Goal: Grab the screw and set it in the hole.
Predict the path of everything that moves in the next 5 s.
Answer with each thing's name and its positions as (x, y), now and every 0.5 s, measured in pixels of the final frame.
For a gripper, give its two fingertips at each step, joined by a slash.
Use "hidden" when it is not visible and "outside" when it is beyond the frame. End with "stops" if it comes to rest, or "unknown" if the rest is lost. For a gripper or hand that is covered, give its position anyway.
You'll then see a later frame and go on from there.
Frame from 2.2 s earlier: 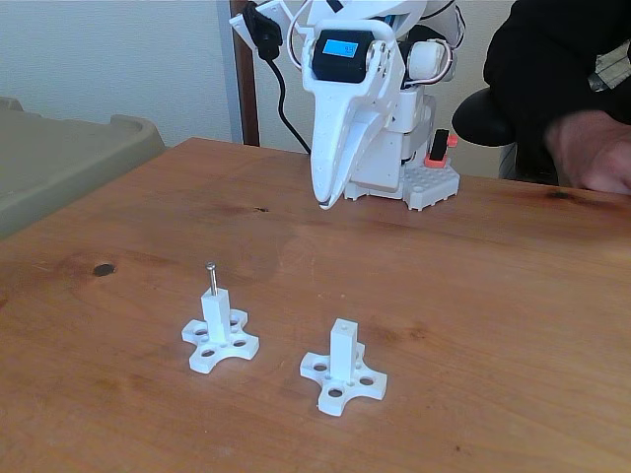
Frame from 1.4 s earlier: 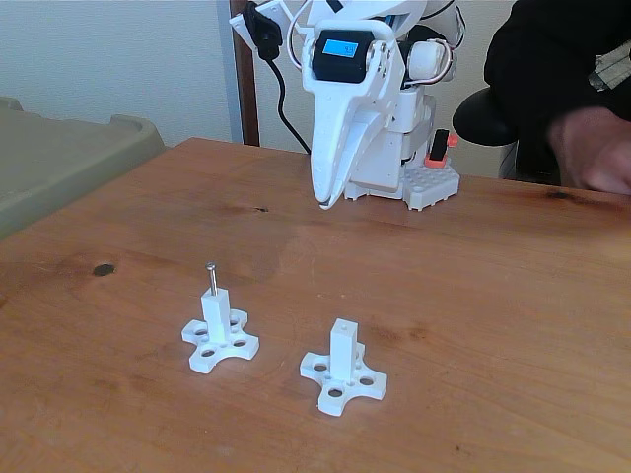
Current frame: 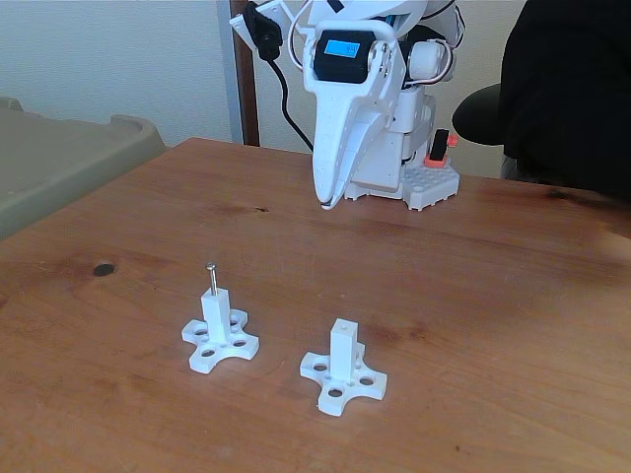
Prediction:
gripper: (327, 205)/(327, 205) (329, 206)/(329, 206) (321, 172)/(321, 172) (306, 147)/(299, 145) (283, 169)/(257, 171) (241, 189)/(206, 194) (226, 222)/(190, 234) (231, 244)/(197, 261) (228, 258)/(194, 277) (225, 272)/(191, 292) (219, 272)/(184, 292)

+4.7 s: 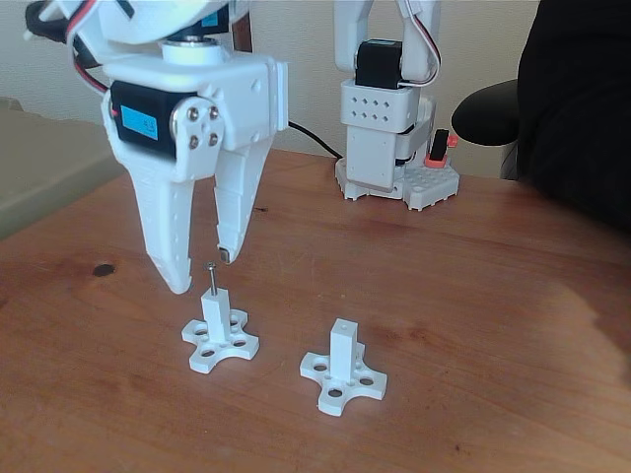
gripper: (220, 271)/(185, 291) (219, 272)/(184, 292) (218, 279)/(184, 300) (218, 278)/(190, 295) (218, 283)/(190, 300) (217, 283)/(195, 297) (216, 282)/(199, 293) (215, 293)/(200, 302) (212, 292)/(200, 300) (212, 291)/(207, 294) (210, 292)/(208, 293)

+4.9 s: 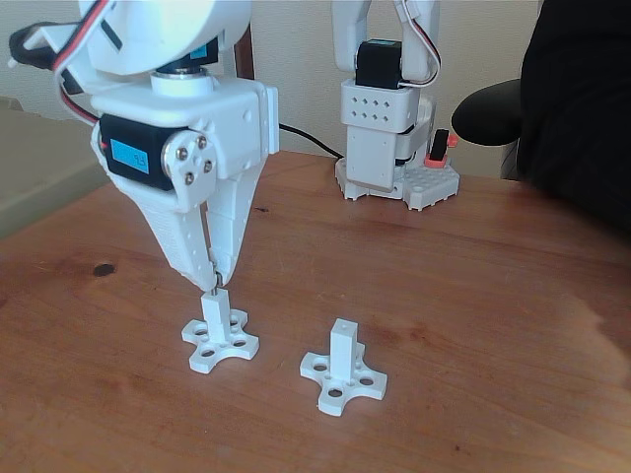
silver screw: (214, 280) (218, 270) (250, 249) (303, 249) (345, 271) (348, 279) (348, 286) (344, 293) (340, 300) (343, 304) (346, 308)
gripper: (211, 291)/(209, 292) (216, 279)/(214, 280) (249, 256)/(247, 258) (301, 253)/(299, 255) (348, 276)/(347, 278) (355, 285)/(354, 287) (353, 296)/(352, 298) (345, 303)/(344, 305) (345, 306)/(344, 308) (352, 312)/(351, 314) (352, 319)/(351, 321)

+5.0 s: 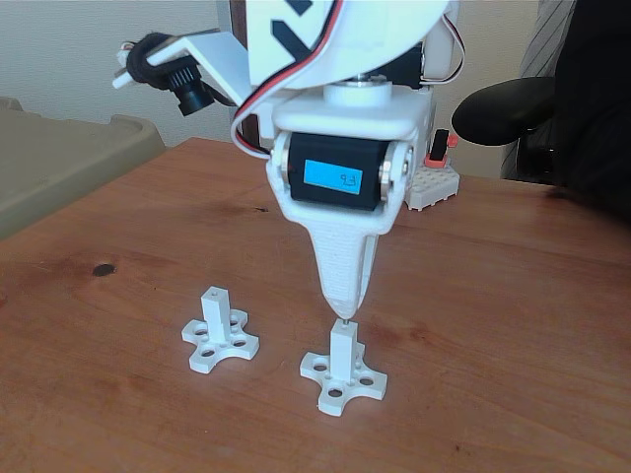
gripper: (352, 319)/(351, 321) (351, 321)/(350, 323) (343, 327)/(342, 329) (338, 323)/(337, 325) (337, 322)/(336, 324) (333, 319)/(328, 328) (314, 316)/(301, 335) (300, 255)/(299, 255) (305, 188)/(305, 188) (325, 160)/(325, 160) (322, 171)/(322, 171)

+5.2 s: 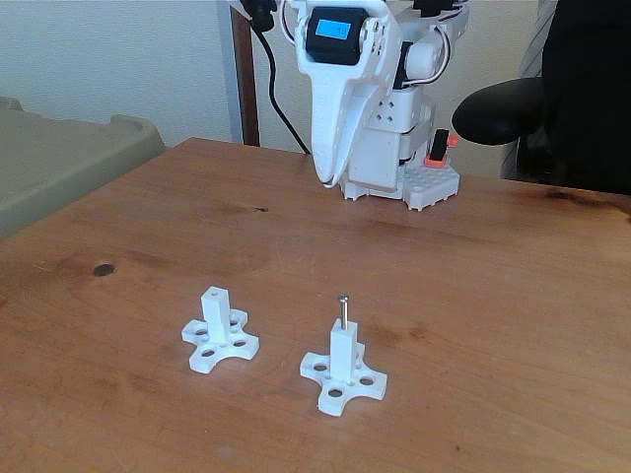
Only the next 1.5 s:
gripper: (323, 178)/(323, 178) (314, 195)/(314, 195) stops

